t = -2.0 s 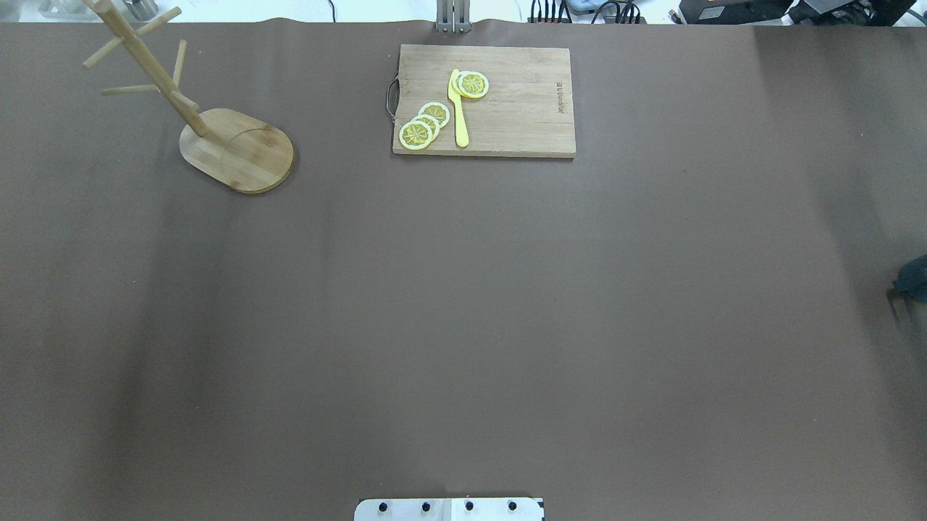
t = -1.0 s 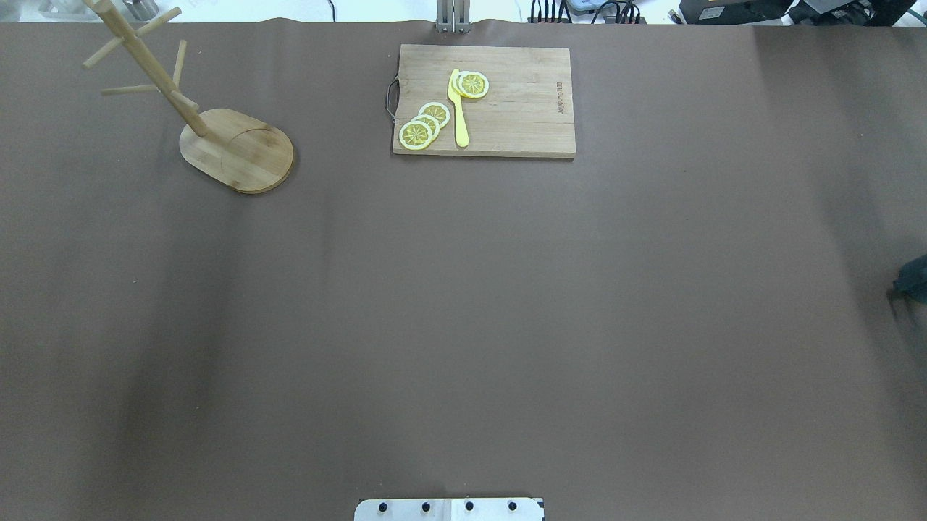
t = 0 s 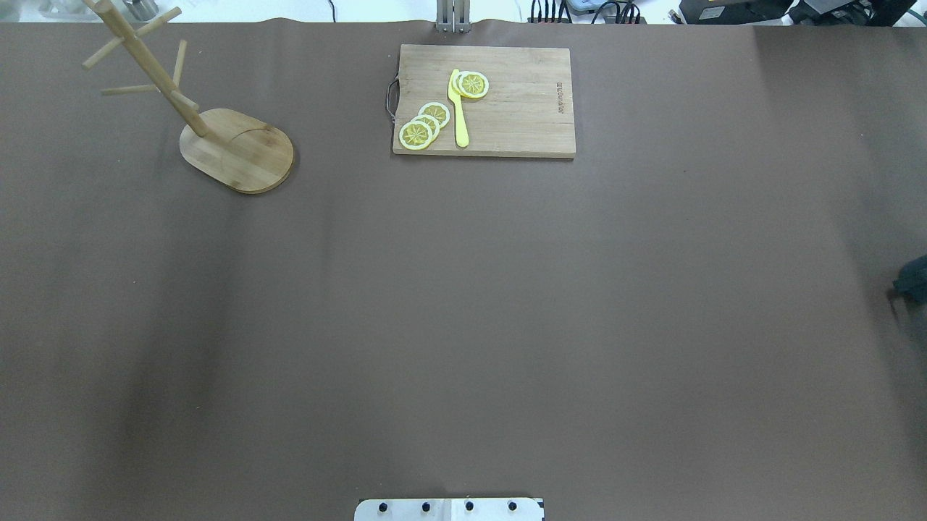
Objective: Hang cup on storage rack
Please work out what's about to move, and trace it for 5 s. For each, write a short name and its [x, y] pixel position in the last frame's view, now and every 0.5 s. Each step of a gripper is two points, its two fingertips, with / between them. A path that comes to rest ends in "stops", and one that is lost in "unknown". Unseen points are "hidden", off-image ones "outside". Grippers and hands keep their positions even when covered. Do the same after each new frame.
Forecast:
dark teal mug: [920, 278] [920, 278] [900, 266] [867, 245] [835, 225] [657, 232] [556, 253] [504, 278] [461, 298] stops
robot's left gripper: outside outside outside outside outside outside outside outside outside outside [48, 192]/[64, 225]
robot's right gripper: outside outside outside outside [822, 214]/[824, 213] [622, 221]/[624, 220] [513, 258]/[515, 257] [489, 273]/[492, 271] [476, 265]/[514, 248] [553, 226]/[604, 208] [622, 206]/[674, 191]

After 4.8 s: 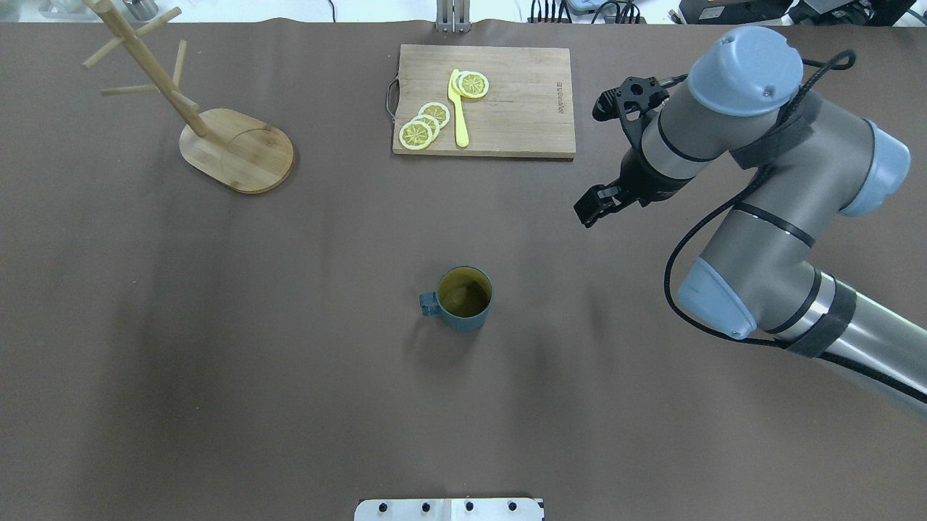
dark teal mug: [461, 298] [461, 298] [461, 298] [461, 298] [461, 298] [461, 298] [460, 295] [442, 276] [368, 184] [301, 109] [260, 62]
robot's left gripper: outside [160, 206]/[173, 243] [318, 253]/[335, 296] [387, 285]/[401, 334] [401, 284]/[410, 334] [418, 275]/[428, 325] [430, 290]/[436, 315] [423, 290]/[427, 300] [356, 223]/[363, 225] [289, 143]/[293, 136] [255, 62]/[253, 47]
robot's right gripper: [591, 214]/[643, 198] [654, 199]/[705, 184] [689, 187]/[742, 173] [703, 180]/[756, 167] [709, 179]/[763, 166] [714, 183]/[768, 171] [714, 184]/[768, 172] [712, 182]/[766, 170] [709, 179]/[763, 167] stops

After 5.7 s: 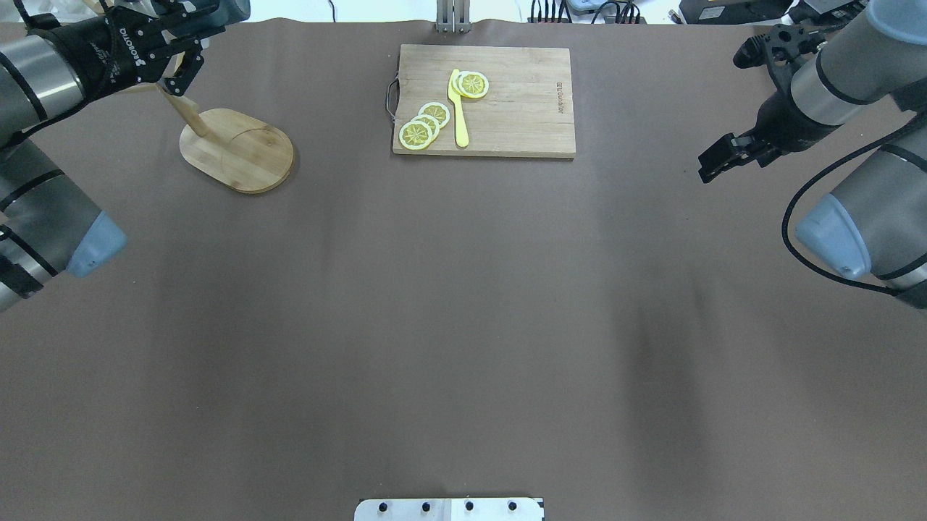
dark teal mug: [209, 4] [200, 14] [192, 24] [187, 37] [187, 40] [187, 27] [187, 27] [187, 32] stops
robot's left gripper: [222, 23]/[215, 7] [223, 34]/[216, 19] [211, 47]/[204, 33] [206, 61]/[199, 47] [204, 63]/[197, 49] [206, 72]/[190, 41] [181, 88]/[147, 21] [72, 112]/[45, 47] outside outside outside
robot's right gripper: [707, 176]/[762, 163] [708, 176]/[762, 163] [707, 177]/[761, 164] [705, 176]/[760, 164] [704, 176]/[759, 163] [704, 175]/[758, 163] [704, 175]/[758, 162] [711, 173]/[766, 161] [770, 157]/[828, 146] [911, 153]/outside outside

